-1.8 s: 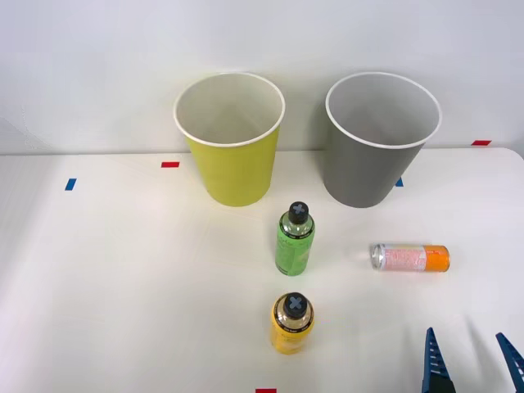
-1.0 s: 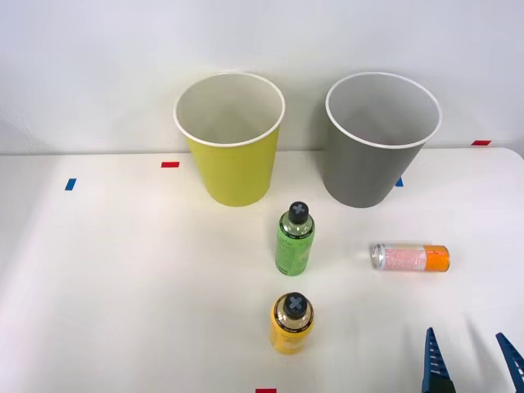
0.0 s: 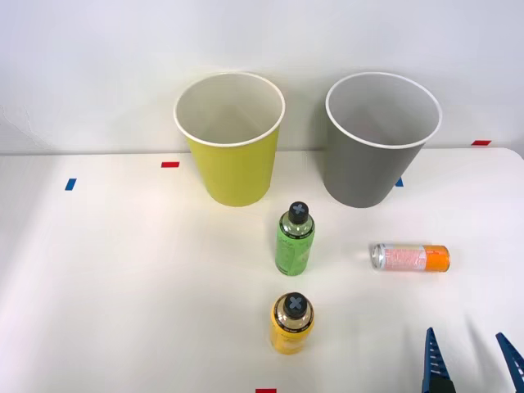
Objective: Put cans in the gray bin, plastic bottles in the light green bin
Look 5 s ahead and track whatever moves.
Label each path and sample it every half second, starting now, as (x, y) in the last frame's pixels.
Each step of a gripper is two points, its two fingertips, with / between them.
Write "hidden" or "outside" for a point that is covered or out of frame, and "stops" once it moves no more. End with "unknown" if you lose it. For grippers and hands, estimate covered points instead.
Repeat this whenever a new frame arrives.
robot's right gripper: (434, 332)/(497, 337) (434, 332)/(497, 337) (434, 332)/(497, 337) (434, 332)/(497, 337) (435, 329)/(497, 337) (441, 287)/(502, 303) (447, 271)/(508, 299) (438, 242)/(483, 289) (427, 220)/(443, 276) (431, 214)/(442, 271) (425, 221)/(439, 273)

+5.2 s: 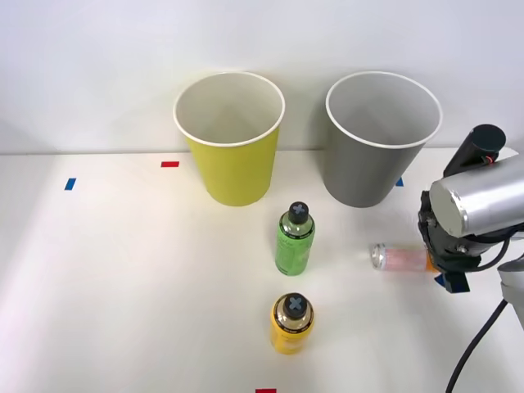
orange and white can: (411, 258) (411, 258) (411, 258) (411, 261) (415, 264) (416, 264) hidden (471, 242) (466, 224) (440, 194) (421, 130)
robot's right gripper: (424, 225)/(438, 277) (419, 232)/(433, 281) (416, 237)/(430, 284) (418, 247)/(430, 276) (427, 261)/(428, 262) (436, 247)/(438, 248) (468, 232)/(470, 233) (480, 227)/(482, 227) (465, 199)/(467, 199) (437, 164)/(439, 164) (425, 94)/(426, 95)

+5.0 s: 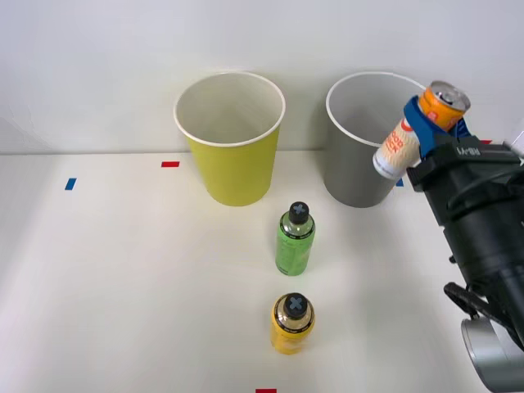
orange and white can: (421, 130) (414, 81) (407, 65) (400, 58) (364, 120) hidden hidden hidden hidden hidden hidden
robot's right gripper: (425, 94)/(426, 95) (419, 46)/(420, 46) (413, 30)/(415, 31) (401, 29)/(405, 30) (375, 31)/(420, 34) (369, 31)/(423, 33) (388, 45)/(438, 44) (423, 83)/(466, 85) (453, 144)/(493, 151) (453, 190)/(488, 205) (428, 214)/(462, 229)

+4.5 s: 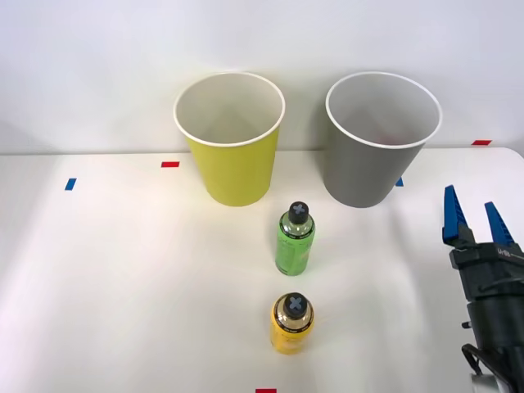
robot's right gripper: (451, 192)/(487, 207) (426, 215)/(461, 230) (425, 242)/(462, 256) (409, 257)/(455, 267) (391, 280)/(442, 275) (409, 302)/(461, 303) (416, 312)/(462, 320) (418, 320)/(464, 328) stops

